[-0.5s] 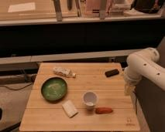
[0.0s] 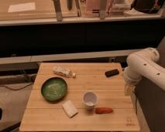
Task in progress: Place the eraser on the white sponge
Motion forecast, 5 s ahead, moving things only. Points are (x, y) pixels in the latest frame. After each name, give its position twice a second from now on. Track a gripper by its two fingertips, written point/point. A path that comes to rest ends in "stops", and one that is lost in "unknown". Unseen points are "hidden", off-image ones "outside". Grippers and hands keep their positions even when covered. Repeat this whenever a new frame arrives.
robot's right gripper: (127, 96)/(122, 77) (127, 96)/(122, 77) (127, 96)/(122, 77) (127, 95)/(122, 76) (125, 88)/(119, 71) (124, 84)/(118, 67) (122, 80)/(116, 65) (121, 78)/(114, 64) (120, 78)/(114, 64) (120, 78)/(113, 65) (119, 78)/(112, 65)

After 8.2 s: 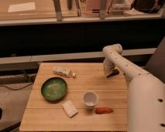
robot's right gripper: (107, 76)/(106, 75) (106, 78)/(105, 77) (107, 80)/(103, 75) (110, 82)/(102, 71) (111, 82)/(103, 71) (113, 82)/(105, 70) (113, 82)/(107, 70) (113, 82)/(106, 70) (113, 82)/(107, 70) (114, 80)/(109, 68) (116, 82)/(111, 69)

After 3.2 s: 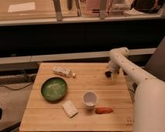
robot's right gripper: (113, 82)/(107, 70) (113, 83)/(106, 71) (114, 82)/(108, 69) (116, 81)/(111, 68) (116, 83)/(112, 70) (116, 83)/(112, 71) (117, 84)/(112, 71) (114, 82)/(108, 69) (113, 82)/(107, 69) (112, 82)/(107, 70) (111, 79)/(108, 74)

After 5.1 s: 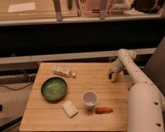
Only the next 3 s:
black eraser: (114, 74) (114, 72) (114, 71) (112, 69) (112, 69) (109, 71) (107, 72)
robot's right gripper: (111, 79)/(109, 74) (110, 77)/(110, 76) (109, 74)/(109, 74) (108, 74)/(107, 73) (107, 74)/(107, 73) (105, 75)/(104, 74) (102, 78)/(101, 77)

